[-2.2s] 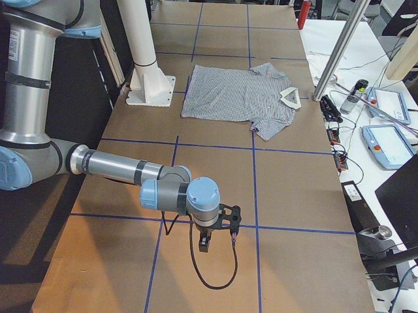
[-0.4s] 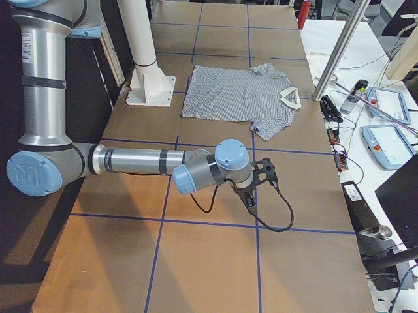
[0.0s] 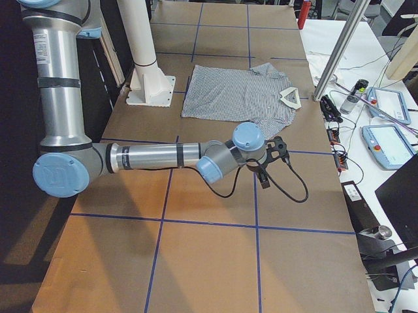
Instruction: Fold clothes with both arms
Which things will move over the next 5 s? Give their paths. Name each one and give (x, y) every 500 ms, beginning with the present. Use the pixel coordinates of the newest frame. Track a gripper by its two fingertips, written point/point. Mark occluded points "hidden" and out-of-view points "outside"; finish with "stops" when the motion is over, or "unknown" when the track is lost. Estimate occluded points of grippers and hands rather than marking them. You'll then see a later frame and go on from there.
robot's right gripper: (257, 163)/(265, 183) (271, 131)/(273, 147) (271, 127)/(271, 138) (269, 132)/(269, 140) (266, 134)/(266, 141) (266, 136)/(266, 142) (267, 136)/(267, 137) (273, 118)/(273, 118) (272, 101)/(272, 101) (271, 100)/(271, 101) (271, 96)/(270, 100)

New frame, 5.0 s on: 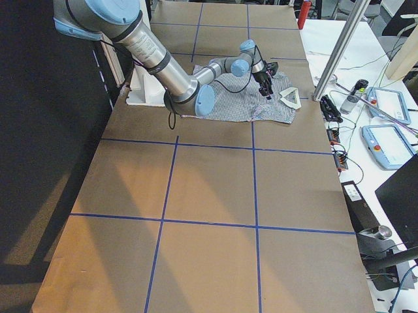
robot's left gripper: outside outside outside (262, 13)/(257, 17) (268, 38)/(268, 41) (273, 52)/(274, 57) (272, 58)/(272, 63) (269, 61)/(270, 66) (268, 63)/(268, 67) stops
robot's right gripper: (271, 95)/(270, 100) (272, 87)/(270, 96) (273, 90)/(275, 100) (273, 114)/(280, 127) (270, 130)/(279, 145) (270, 132)/(278, 147) (269, 133)/(278, 149) (269, 135)/(277, 150) stops

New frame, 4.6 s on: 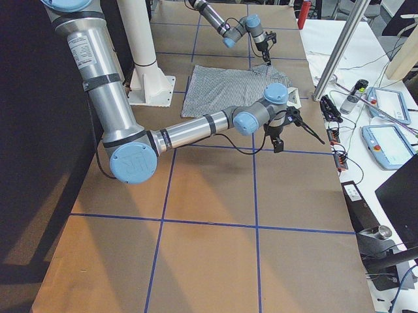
robot's left gripper: (269, 64)/(269, 66) (270, 65)/(270, 65) (271, 73)/(271, 73) (267, 83)/(267, 84) (265, 79)/(266, 85) (256, 66)/(254, 73) (239, 58)/(236, 63) (215, 59)/(213, 64) (200, 62)/(199, 68) (197, 65)/(197, 69) (197, 67)/(197, 69)
robot's right gripper: (268, 136)/(276, 152) (268, 136)/(276, 151) (268, 136)/(276, 152) (267, 137)/(275, 153) (267, 134)/(274, 149) (251, 108)/(254, 123) (217, 84)/(215, 98) (194, 93)/(190, 106) stops

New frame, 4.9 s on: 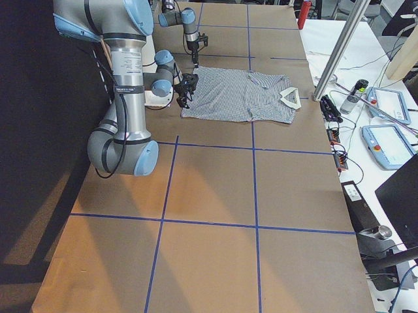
striped polo shirt: (238, 95) (238, 95) (238, 95) (238, 95) (238, 95) (238, 95) (233, 93) (229, 91) (225, 89) (231, 90) (237, 91)
robot's left gripper: (197, 66)/(197, 69) (197, 68)/(197, 68) (197, 68)/(197, 69) (197, 69)/(197, 69) (196, 69)/(196, 69) (196, 69)/(196, 69) (194, 63)/(194, 63) (184, 38)/(184, 38) (191, 38)/(191, 38) (212, 34)/(212, 35) (232, 40)/(232, 41)
robot's right gripper: (192, 95)/(188, 108) (192, 95)/(188, 108) (190, 100)/(185, 111) (187, 110)/(184, 116) (185, 112)/(183, 118) (184, 115)/(184, 116) (185, 110)/(185, 110) (175, 85)/(175, 85) (181, 79)/(181, 79) (207, 77)/(207, 78) (232, 84)/(232, 85)

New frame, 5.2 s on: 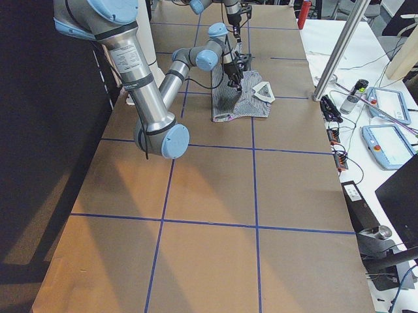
robot's left gripper: (239, 43)/(239, 43) (254, 54)/(254, 54) (258, 64)/(258, 64) (256, 63)/(255, 67) (251, 54)/(248, 62) (228, 60)/(226, 66) (216, 68)/(216, 72) stops
robot's right gripper: (240, 91)/(240, 91) (255, 105)/(255, 105) (260, 112)/(260, 112) (261, 115)/(260, 120) (261, 114)/(262, 125) (256, 113)/(258, 126) stops

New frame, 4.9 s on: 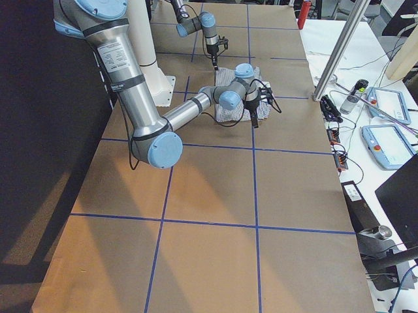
striped polo shirt: (242, 95) (243, 88) (247, 82) (254, 74) (260, 68) stops
robot's left gripper: (216, 71)/(216, 71) (225, 63)/(225, 63) (245, 52)/(245, 53) (273, 51)/(273, 51) (280, 46)/(280, 48) (282, 36)/(280, 44) (280, 35)/(277, 44) (280, 35)/(276, 44) stops
robot's right gripper: (255, 115)/(256, 127) (254, 115)/(256, 128) (254, 116)/(255, 128) (253, 116)/(255, 128) (252, 113)/(253, 125) (255, 96)/(253, 108) (258, 81)/(253, 91) (259, 81)/(255, 90) (261, 81)/(257, 89) (261, 83)/(258, 88) (259, 83)/(259, 83)

